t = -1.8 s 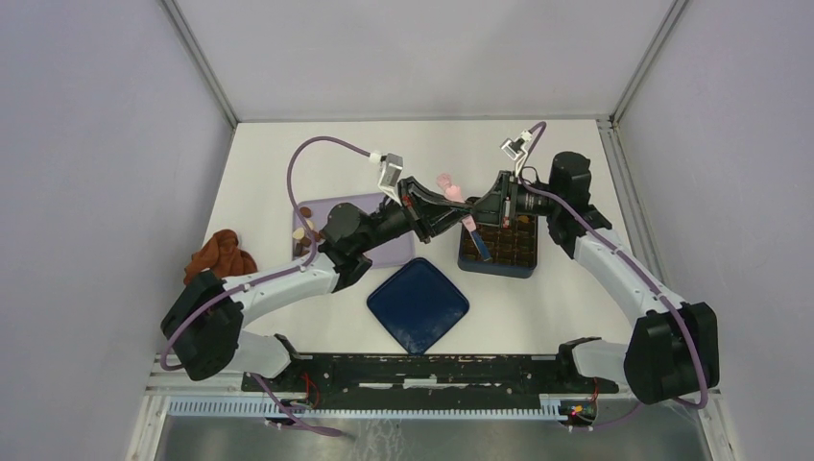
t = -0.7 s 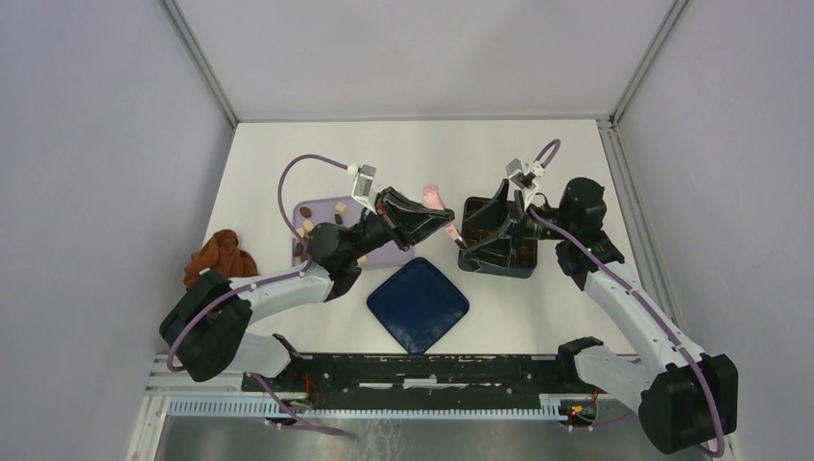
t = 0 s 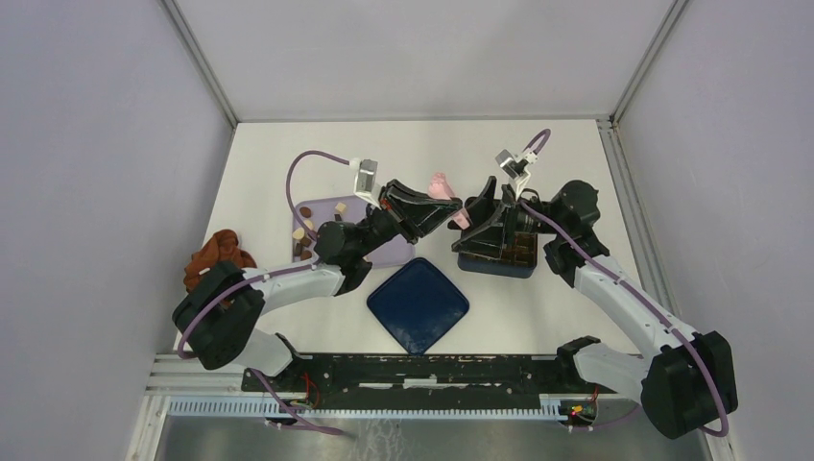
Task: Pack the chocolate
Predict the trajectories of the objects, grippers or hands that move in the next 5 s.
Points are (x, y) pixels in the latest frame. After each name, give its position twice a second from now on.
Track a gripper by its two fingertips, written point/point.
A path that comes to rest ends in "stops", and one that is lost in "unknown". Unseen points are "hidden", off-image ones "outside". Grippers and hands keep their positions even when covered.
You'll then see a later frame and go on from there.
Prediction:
pink-tipped tongs: (459, 215) (459, 216) (459, 216) (459, 215) (462, 211) (450, 203) (417, 229) (395, 248) (383, 253) stops
robot's left gripper: (461, 202)/(461, 202) (459, 202)/(459, 202) (458, 201)/(458, 201) (457, 197)/(458, 203) (424, 197)/(431, 211) (337, 199)/(364, 203) (292, 234)/(321, 236) (274, 233)/(305, 231) stops
robot's right gripper: (452, 244)/(448, 224) (449, 239)/(445, 222) (449, 235)/(445, 220) (448, 232)/(446, 222) (451, 229)/(450, 219) (437, 218)/(441, 207) (419, 242)/(422, 231) (400, 257)/(400, 246) (398, 261)/(398, 248) (394, 263)/(394, 250) (390, 261)/(390, 250)

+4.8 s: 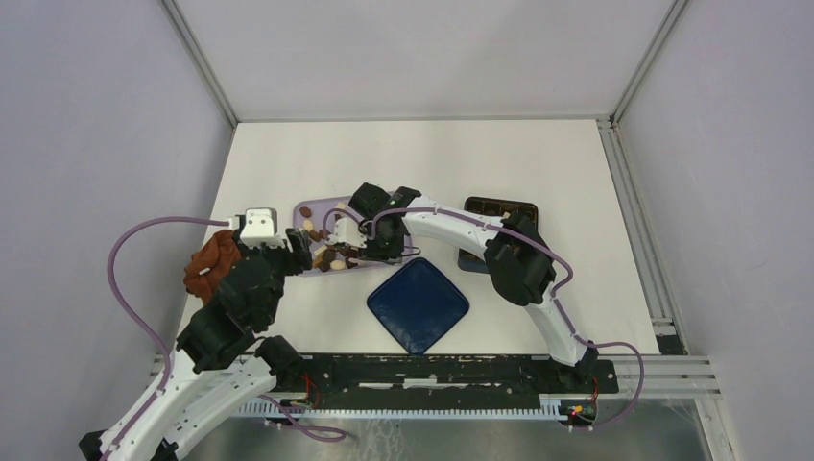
pink-tipped tongs: (375, 251) (398, 244) (421, 236) (476, 221) (523, 221) (534, 221) (535, 220) (537, 218) (540, 217) (548, 229) (553, 244)
dark blue chocolate box: (499, 237) (499, 237) (499, 237) (499, 237) (499, 237) (499, 237) (498, 238) (493, 227) (487, 221) (492, 230) (496, 241)
dark brown chocolate: (340, 253) (362, 241) (385, 229) (443, 202) (497, 193) (510, 192) (510, 191) (512, 186) (514, 183) (521, 197) (525, 216)
robot's left gripper: (275, 231)/(306, 230) (276, 230)/(306, 229) (277, 230)/(307, 229) (294, 228)/(332, 231) (417, 232)/(441, 232) (458, 231)/(471, 232) (463, 231)/(464, 231) (456, 216)/(456, 216) (450, 208)/(450, 208) (463, 206)/(463, 206) (461, 226)/(467, 227)
robot's right gripper: (391, 262)/(390, 249) (390, 261)/(389, 251) (398, 253)/(398, 242) (476, 228)/(480, 218) (523, 231)/(529, 223) (530, 229)/(537, 222) (529, 229)/(536, 222) (528, 229)/(535, 221) (532, 222)/(539, 213) (540, 238)/(546, 229) (546, 252)/(552, 245)

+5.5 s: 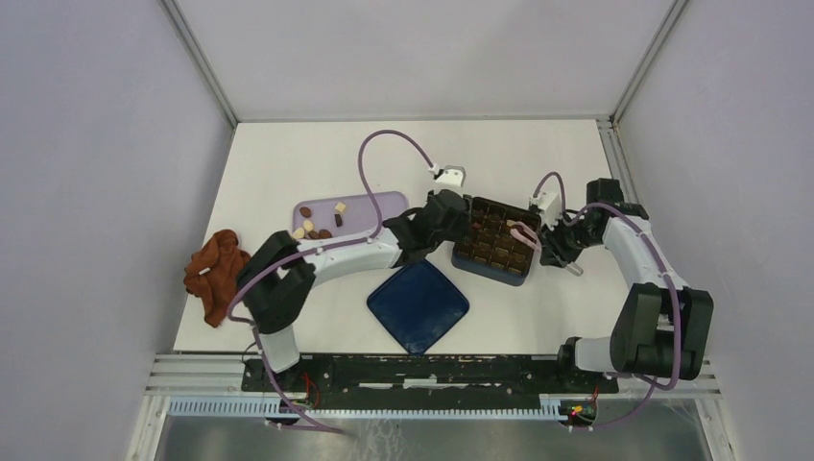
pink-tipped tongs: (546, 250) (539, 250) (538, 248) (537, 244) (517, 234) (442, 231) (396, 234) (395, 239) (388, 244) stops
robot's left gripper: (453, 219)/(471, 222) (423, 220)/(448, 225) (407, 228)/(432, 233) (403, 231)/(428, 236) (389, 229)/(418, 233) (303, 197)/(340, 195) (282, 222)/(322, 218) stops
robot's right gripper: (541, 261)/(546, 253) (536, 260)/(541, 253) (535, 261)/(541, 253) (535, 256)/(542, 247) (519, 243)/(524, 232) (439, 245)/(439, 233) (405, 249)/(405, 238) (406, 252)/(406, 241) (401, 256)/(400, 246) stops

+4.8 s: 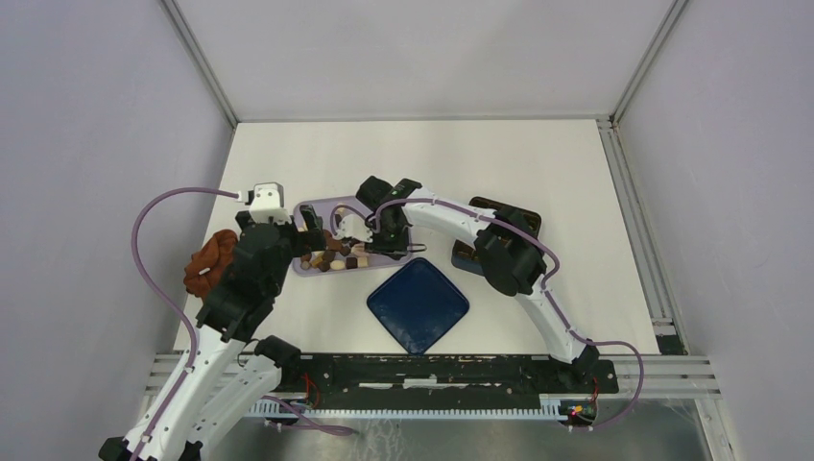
pink-tipped tongs: (383, 247) (396, 240) (428, 222) (491, 232) (558, 251) (556, 254) (556, 250) (556, 245) (545, 227) stops
cream-coloured chocolate: (355, 248) (364, 238) (394, 212) (458, 216) (528, 231) (525, 236) (524, 239) stops
robot's left gripper: (279, 222)/(319, 218) (279, 222)/(319, 217) (279, 222)/(319, 217) (280, 222)/(320, 218) (281, 222)/(321, 218) (281, 222)/(321, 218) (281, 222)/(321, 218) (286, 222)/(326, 219) (389, 227)/(411, 230) (448, 221)/(462, 223) (459, 231)/(465, 233)
robot's right gripper: (396, 258)/(396, 249) (398, 253)/(398, 245) (420, 235)/(421, 226) (522, 238)/(526, 231) (554, 264)/(559, 258) (554, 265)/(558, 259) (553, 265)/(559, 258) (551, 258)/(555, 253) (535, 235)/(539, 230) stops

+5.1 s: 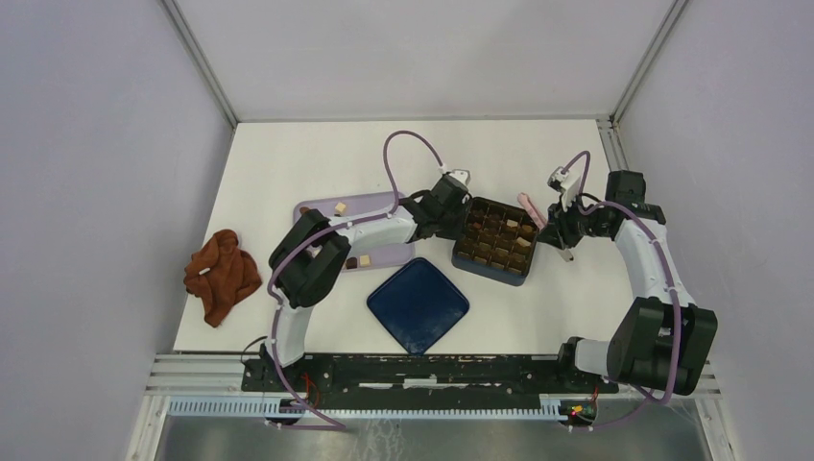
pink-tipped tongs: (546, 227) (549, 227) (555, 218) (561, 209) (555, 214) (549, 220) (543, 225) (534, 227) (524, 228) stops
dark blue chocolate box: (496, 241) (500, 244) (507, 242) (515, 239) (513, 241) stops
dark brown chocolate: (511, 229) (515, 234) (523, 232) (530, 229) (529, 231) (527, 233) (525, 235) hidden hidden hidden hidden
robot's left gripper: (460, 233)/(464, 233) (465, 234)/(465, 234) (476, 225)/(476, 225) (475, 224)/(475, 224) (475, 234)/(475, 234) (468, 234)/(488, 237) (477, 224)/(503, 228) (497, 230)/(517, 222) (504, 221)/(517, 212) (510, 217)/(513, 213) (508, 219)/(511, 214)
robot's right gripper: (536, 236)/(540, 231) (541, 236)/(545, 232) (550, 215)/(555, 210) (550, 218)/(554, 212) (547, 224)/(551, 218) (545, 231)/(549, 226) (534, 235)/(537, 230) (515, 237)/(518, 230) (510, 237)/(514, 230) stops

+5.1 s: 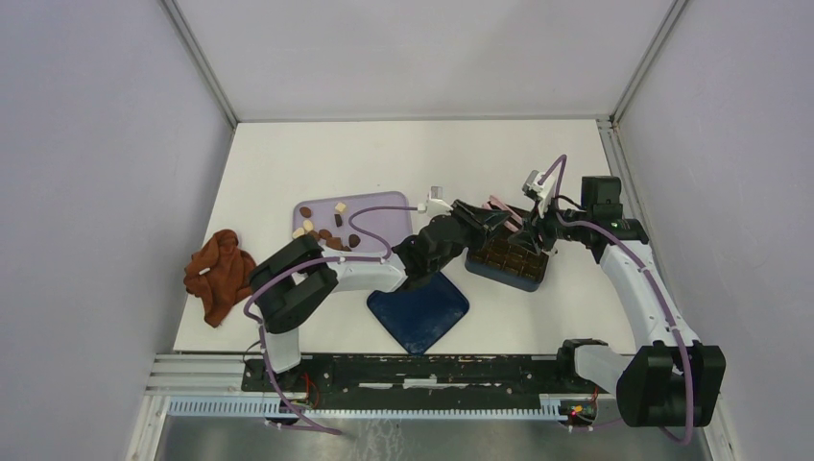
pink-tipped tongs: (521, 225) (519, 227) (506, 227) (484, 229) (454, 233) (416, 242) (399, 245) (393, 246) stops
robot's left gripper: (509, 219)/(511, 214) (509, 222)/(514, 210) (480, 227)/(496, 211) (396, 206)/(434, 208) (304, 204)/(349, 209) (288, 219)/(332, 220) (274, 218)/(318, 215) stops
robot's right gripper: (507, 238)/(514, 226) (505, 237)/(509, 228) (503, 239)/(509, 228) (489, 243)/(494, 231) (432, 246)/(433, 232) (408, 256)/(407, 243) (405, 261)/(404, 248) stops

